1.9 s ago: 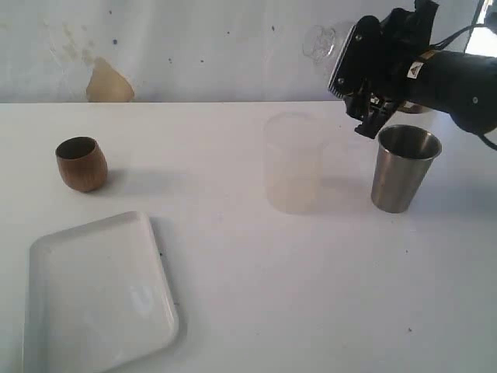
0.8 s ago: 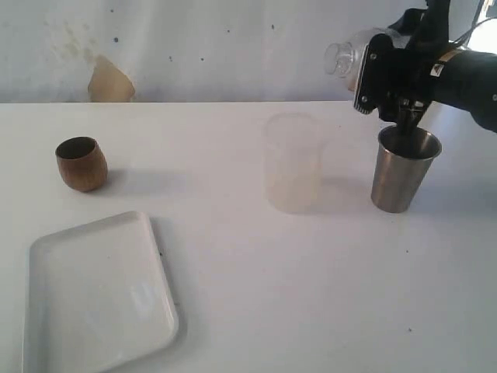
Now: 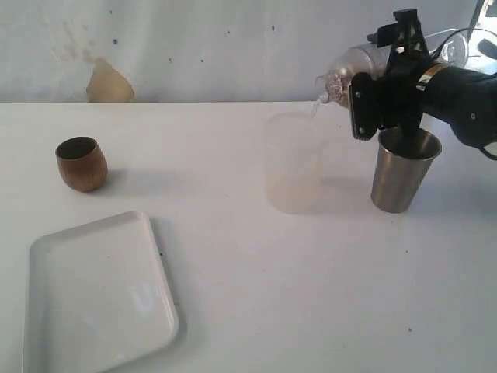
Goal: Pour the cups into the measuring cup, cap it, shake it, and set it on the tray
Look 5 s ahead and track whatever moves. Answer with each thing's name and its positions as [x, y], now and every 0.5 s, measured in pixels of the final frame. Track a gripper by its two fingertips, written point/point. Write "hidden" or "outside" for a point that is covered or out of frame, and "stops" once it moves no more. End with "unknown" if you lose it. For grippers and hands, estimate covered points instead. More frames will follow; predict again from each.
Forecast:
clear shaker measuring cup: [394, 64] [394, 52] [392, 44] [391, 43] [388, 41] [388, 39] [388, 39] [384, 30] [381, 27] [378, 27] [375, 25]
robot's right gripper: [377, 93]/[373, 37] [376, 78]/[372, 21] [377, 73]/[368, 18] [377, 67]/[365, 13] [377, 61]/[362, 8] [378, 60]/[362, 8] [378, 60]/[362, 8] [378, 49]/outside [378, 46]/outside [377, 44]/outside [378, 40]/outside

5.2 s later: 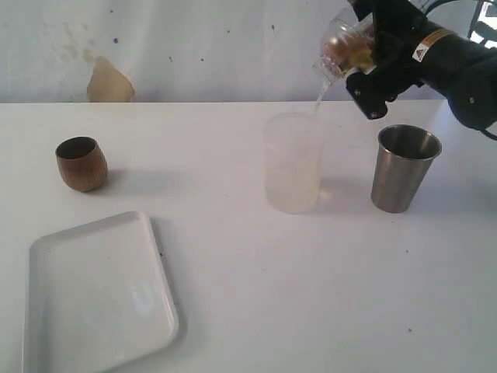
clear shaker measuring cup: [374, 23] [364, 25] [360, 27] [356, 28] [355, 31] [356, 33] [349, 31] [299, 45] [116, 163] [55, 222] [62, 229]
robot's right gripper: [378, 37]/outside [368, 38]/outside [366, 40]/outside [360, 41]/[329, 1] [354, 44]/[323, 5] [340, 58]/outside outside outside [37, 219]/[87, 172] [8, 246]/[61, 192] [11, 237]/[77, 178]

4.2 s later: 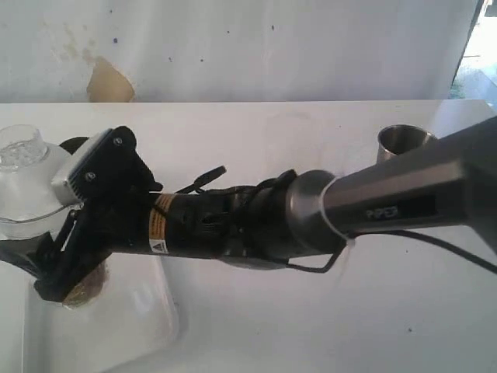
clear shaker measuring cup: [51, 218] [58, 225] [65, 231] [70, 237] stops
robot's right gripper: outside/[52, 190] [12, 238]/[77, 181] outside/[68, 150] [29, 97]/[62, 80] outside outside outside outside outside outside outside

